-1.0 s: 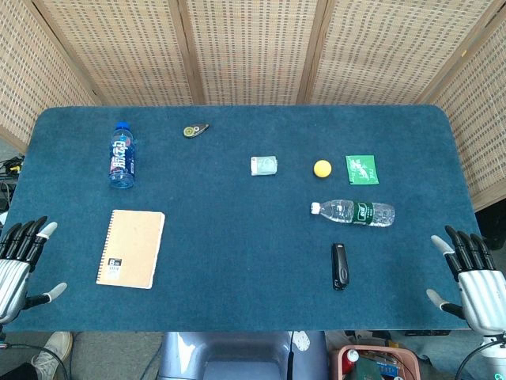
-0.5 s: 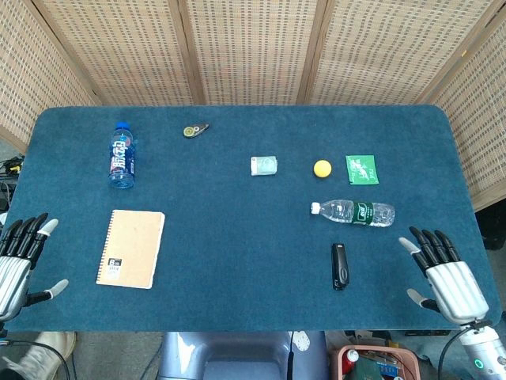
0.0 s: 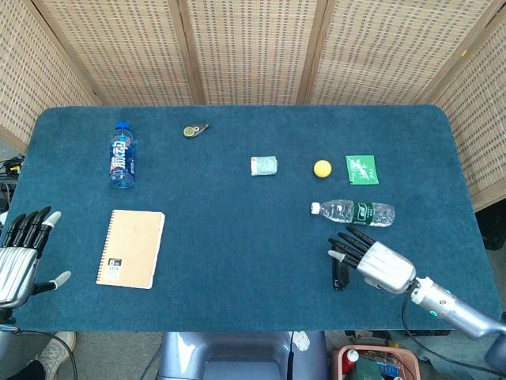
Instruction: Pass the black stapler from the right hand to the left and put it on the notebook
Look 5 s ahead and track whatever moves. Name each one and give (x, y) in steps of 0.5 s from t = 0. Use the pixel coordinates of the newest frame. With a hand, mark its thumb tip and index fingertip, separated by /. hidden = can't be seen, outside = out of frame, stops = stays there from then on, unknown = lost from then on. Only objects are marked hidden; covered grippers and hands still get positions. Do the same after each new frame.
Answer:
black stapler: (340, 266) (340, 266) (336, 264) (313, 252) (251, 246) (225, 254) stops
left robot hand: (70, 273)/(60, 213) (71, 268)/(60, 208) (70, 264)/(59, 205) (70, 264)/(59, 204) (67, 262)/(55, 202) (62, 260)/(47, 199) (71, 264)/(62, 203) (112, 257)/(134, 207) (164, 253)/(205, 237) (219, 251)/(250, 251) (220, 254)/(240, 258)
right robot hand: (360, 275)/(329, 253) (343, 272)/(313, 260) (340, 268)/(316, 263) (318, 258)/(300, 253) (257, 253)/(235, 250) (228, 260)/(202, 258) (255, 237)/(224, 223) (402, 245)/(395, 198) (422, 266)/(435, 214) (431, 260)/(446, 209) (432, 258)/(450, 208)

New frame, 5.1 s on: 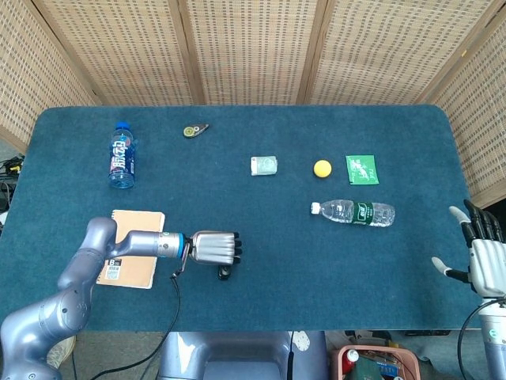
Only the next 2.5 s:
black stapler: (226, 256) (210, 237) (152, 242) (132, 245) (126, 244) (126, 245)
left robot hand: (220, 255)/(238, 260) (202, 237)/(221, 238) (144, 244)/(164, 238) (124, 249)/(144, 240) (116, 247)/(143, 232) (107, 240)/(127, 204)
right robot hand: (432, 258)/(451, 207) (429, 261)/(445, 210) (421, 265)/(435, 213) stops

